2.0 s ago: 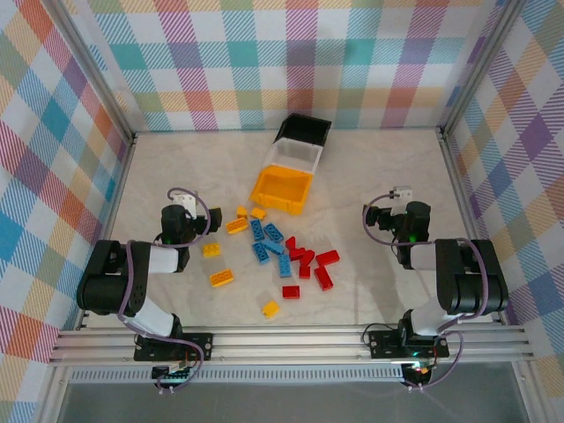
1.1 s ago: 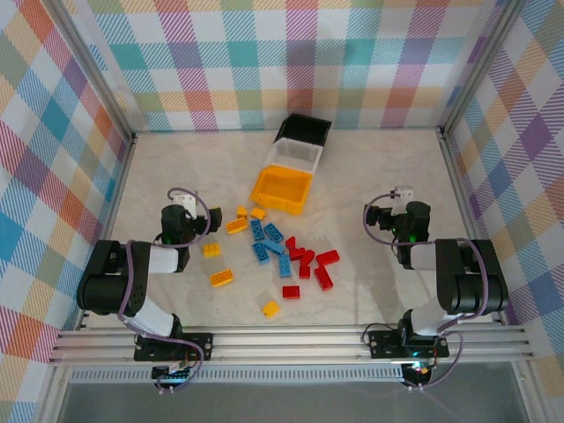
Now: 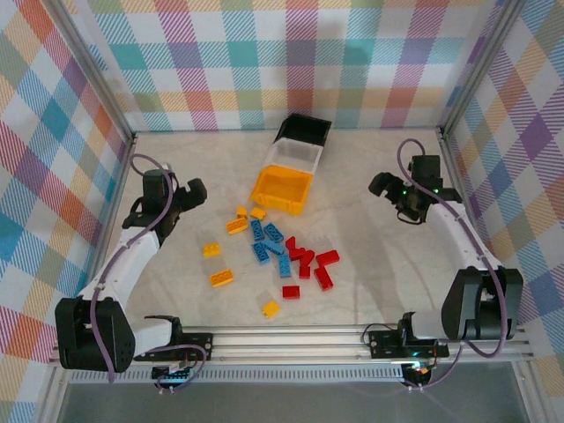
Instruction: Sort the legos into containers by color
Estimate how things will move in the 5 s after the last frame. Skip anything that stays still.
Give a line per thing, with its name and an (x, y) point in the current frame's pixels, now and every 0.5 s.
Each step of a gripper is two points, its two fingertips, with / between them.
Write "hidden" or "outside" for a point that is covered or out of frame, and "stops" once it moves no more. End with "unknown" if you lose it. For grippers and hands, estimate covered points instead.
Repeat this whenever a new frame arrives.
yellow bin: (281, 189) (281, 189) (281, 189) (283, 190) (300, 195) (317, 200) (322, 202) (322, 202) (321, 207) (330, 198) (332, 198)
clear bin: (293, 159) (293, 159) (293, 159) (294, 159) (302, 164) (310, 170) (312, 171) (312, 171) (299, 181) stops
black bin: (303, 133) (303, 133) (303, 133) (303, 134) (303, 138) (302, 142) (302, 144) (302, 144) (276, 157) (268, 163) (264, 170)
robot's left gripper: (168, 199)/(197, 187) (188, 224)/(213, 208) (185, 236)/(211, 221) (185, 239)/(210, 225) (186, 243)/(210, 229) (187, 245)/(212, 231) (188, 243)/(212, 228) (186, 243)/(211, 228) (186, 244)/(211, 229) (187, 246)/(212, 231) (188, 248)/(213, 233)
robot's right gripper: (375, 187)/(400, 204) (312, 193)/(336, 204) (301, 189)/(318, 196) (303, 195)/(312, 197) (319, 204)/(324, 204) (347, 198)/(367, 204) (337, 210)/(350, 227) (330, 210)/(339, 225) (340, 216)/(342, 219) (352, 202)/(355, 204) (349, 202)/(355, 204)

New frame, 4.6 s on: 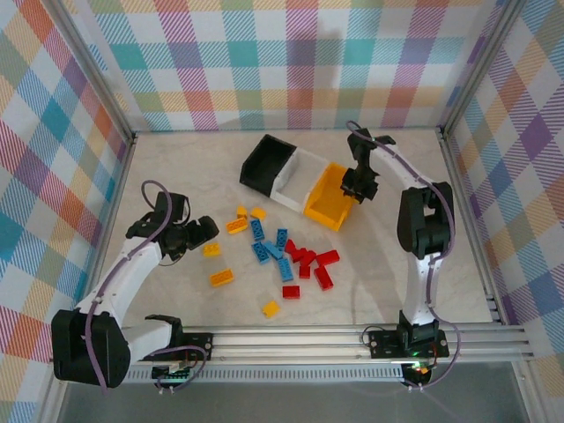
clear bin: (300, 180) (298, 185) (295, 190) stops
black bin: (267, 165) (264, 172) (260, 180) stops
long red brick: (323, 278) (323, 278) (323, 278) (323, 278) (323, 278) (326, 278) (331, 278) (333, 275) (332, 257) (331, 238) (331, 209)
robot's left gripper: (187, 247)/(212, 232) (188, 247)/(213, 232) (191, 245)/(216, 231) (204, 252)/(228, 239) (205, 256)/(228, 243) (204, 259)/(228, 246) (204, 259)/(228, 246) (205, 260)/(229, 247) (213, 253)/(235, 240) (219, 252)/(239, 238) (220, 252)/(240, 239)
robot's right gripper: (350, 199)/(353, 201) (348, 202)/(356, 204) (345, 193)/(359, 197) (325, 266)/(343, 264) (315, 275)/(332, 271) (317, 274)/(332, 271) (324, 275)/(333, 273) (326, 273)/(335, 272) (318, 251)/(328, 251) (323, 233)/(332, 235) (326, 201)/(335, 204)

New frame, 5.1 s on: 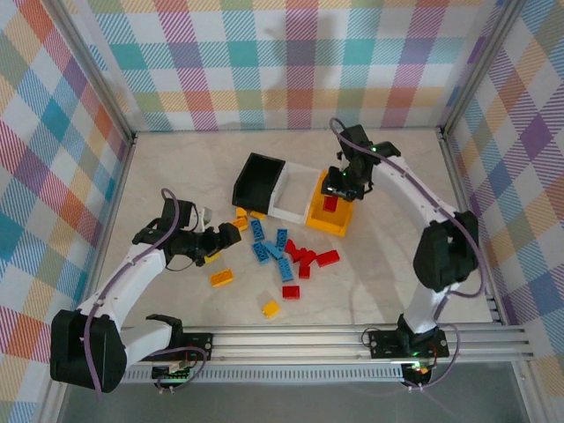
robot's right gripper: (327, 193)/(335, 196) (330, 191)/(339, 193) (327, 193)/(335, 195) (326, 195)/(336, 197) (326, 194)/(341, 197) (330, 245)/(358, 257) (331, 247)/(348, 269) (324, 247)/(337, 266) (321, 247)/(334, 265) (324, 253)/(335, 268) (334, 261)/(339, 268)

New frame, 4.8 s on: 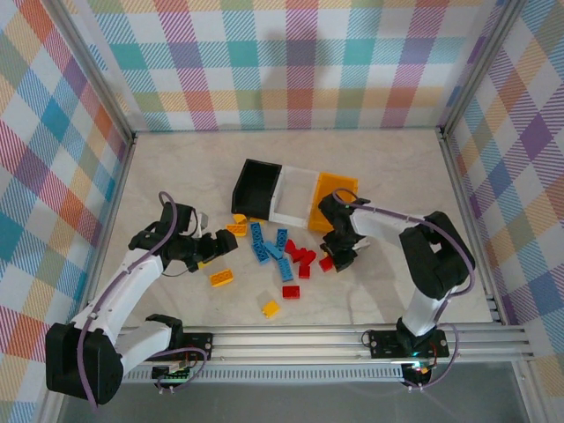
long red brick: (330, 262) (343, 261) (341, 204) (338, 203) (336, 218) hidden hidden hidden hidden hidden (336, 218)
long yellow brick: (221, 278) (221, 278) (221, 278) (221, 278) (221, 278) (221, 278) (221, 278) (229, 247) (237, 216) (248, 195) (258, 191)
robot's left gripper: (212, 259)/(235, 247) (212, 259)/(235, 246) (220, 258)/(242, 247) (219, 260)/(241, 250) (212, 264)/(236, 253) (204, 274)/(231, 262) (206, 287)/(232, 274) (210, 288)/(230, 278) (217, 268)/(234, 259) (242, 195)/(258, 188) (245, 189)/(267, 181)
robot's right gripper: (328, 258)/(335, 267) (341, 258)/(347, 265) (339, 201)/(347, 206) (335, 202)/(344, 203) (330, 199)/(350, 202) (314, 226)/(336, 230) (307, 226)/(328, 231) (306, 226)/(327, 231) (307, 226)/(328, 231) (316, 246)/(337, 251) (310, 261)/(332, 264)

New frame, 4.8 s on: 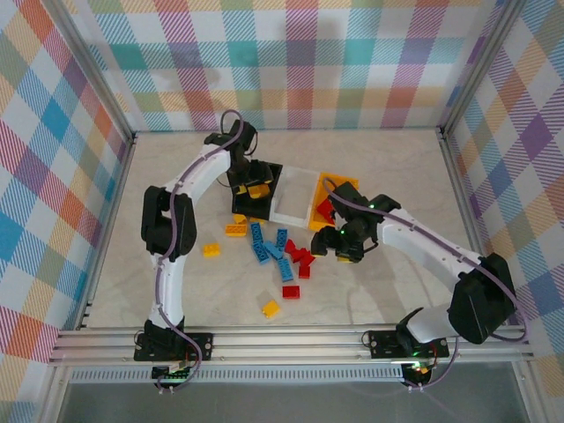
medium red brick: (291, 292) (290, 292) (290, 292) (290, 291) (290, 289) (296, 275) (310, 243) (325, 211) (328, 206) stops
robot's left gripper: (246, 190)/(266, 182) (239, 200)/(262, 191) (206, 245)/(233, 236) (201, 254)/(227, 245) (200, 255)/(227, 246) (203, 256)/(229, 247) (214, 267)/(240, 261) (222, 274)/(248, 270) (233, 279)/(257, 281) (252, 291)/(272, 304) (264, 297)/(282, 312)
robot's right gripper: (316, 254)/(337, 259) (294, 281)/(316, 279) (285, 296)/(307, 292) (282, 293)/(300, 291) (285, 289)/(293, 288) (299, 266)/(306, 265) (331, 194)/(337, 196) (324, 200)/(337, 204) (310, 210)/(328, 214) (322, 274)/(344, 279) (341, 297)/(366, 305)

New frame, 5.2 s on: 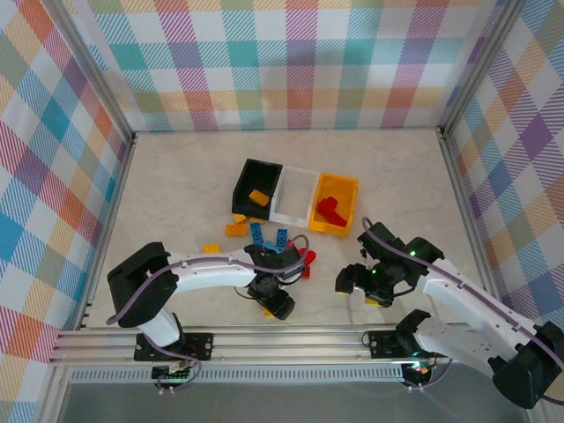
small red brick: (304, 271) (304, 271) (304, 271) (304, 271) (304, 271) (304, 271) (304, 271) (304, 271) (304, 271) (307, 262) (316, 233)
small yellow brick: (271, 308) hidden hidden hidden hidden hidden hidden (256, 182) stops
robot's left gripper: (265, 298)/(282, 312) (258, 306)/(274, 319) (258, 306)/(268, 314) (260, 305)/(267, 310) (253, 253)/(261, 254) (251, 198)/(259, 198) (255, 186)/(263, 186) (247, 185)/(267, 183) (227, 210)/(251, 206) (211, 244)/(238, 239) (210, 251)/(239, 245)
robot's right gripper: (340, 292)/(365, 300) (338, 291)/(362, 302) (336, 289)/(359, 299) (331, 284)/(354, 294) (325, 277)/(348, 285) (322, 273)/(344, 282) (319, 275)/(342, 282) (297, 272)/(320, 275) (295, 271)/(313, 272) (299, 270)/(309, 271) (309, 235)/(318, 236)

